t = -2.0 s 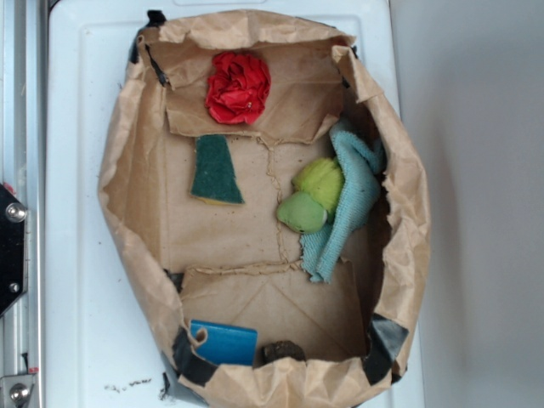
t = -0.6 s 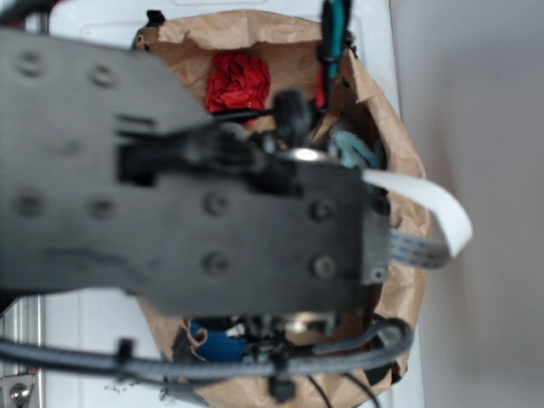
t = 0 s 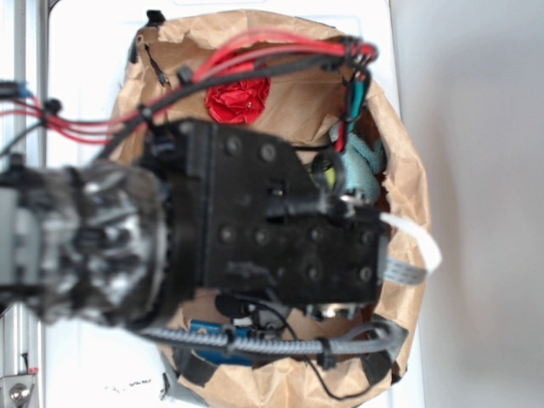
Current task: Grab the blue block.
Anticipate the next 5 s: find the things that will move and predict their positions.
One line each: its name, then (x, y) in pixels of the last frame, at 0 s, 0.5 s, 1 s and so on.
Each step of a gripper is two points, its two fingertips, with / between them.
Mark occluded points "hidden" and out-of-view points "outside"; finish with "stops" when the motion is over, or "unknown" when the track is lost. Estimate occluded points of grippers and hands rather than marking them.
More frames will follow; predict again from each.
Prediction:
black robot gripper: (253, 196)/(248, 316) (250, 212)/(245, 330) (250, 212)/(245, 331) (240, 225)/(234, 339) (230, 240)/(224, 348) (232, 250)/(228, 357) (236, 263)/(235, 369) (235, 267)/(232, 371) (233, 271)/(229, 372) (232, 275)/(227, 374) (230, 276)/(224, 374)

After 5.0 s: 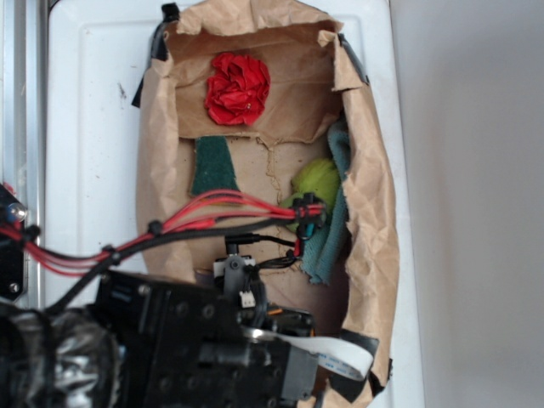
black robot gripper: (230, 276)/(224, 374) (235, 280)/(230, 372) (240, 298)/(233, 361) (238, 301)/(233, 358) (259, 285)/(252, 340) (302, 164)/(325, 256) (285, 145)/(304, 243) (279, 168)/(295, 271) (273, 191)/(286, 298) (272, 209)/(294, 314) (274, 225)/(313, 323)

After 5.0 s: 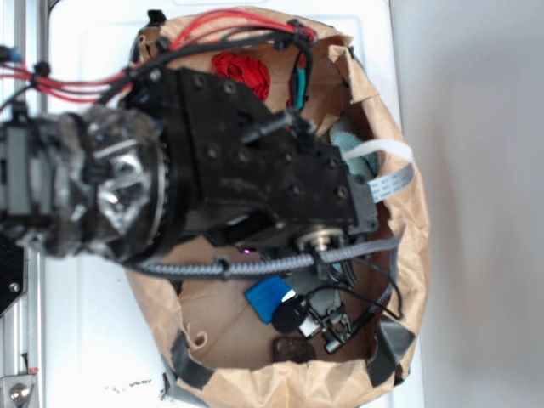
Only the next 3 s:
blue block: (287, 286) (287, 286) (287, 286) hidden hidden hidden (243, 208)
black robot gripper: (274, 225)/(313, 323) (281, 232)/(320, 326) (285, 242)/(315, 330) (287, 255)/(303, 324) (286, 255)/(291, 301) (283, 220)/(284, 273) (280, 185)/(277, 245)

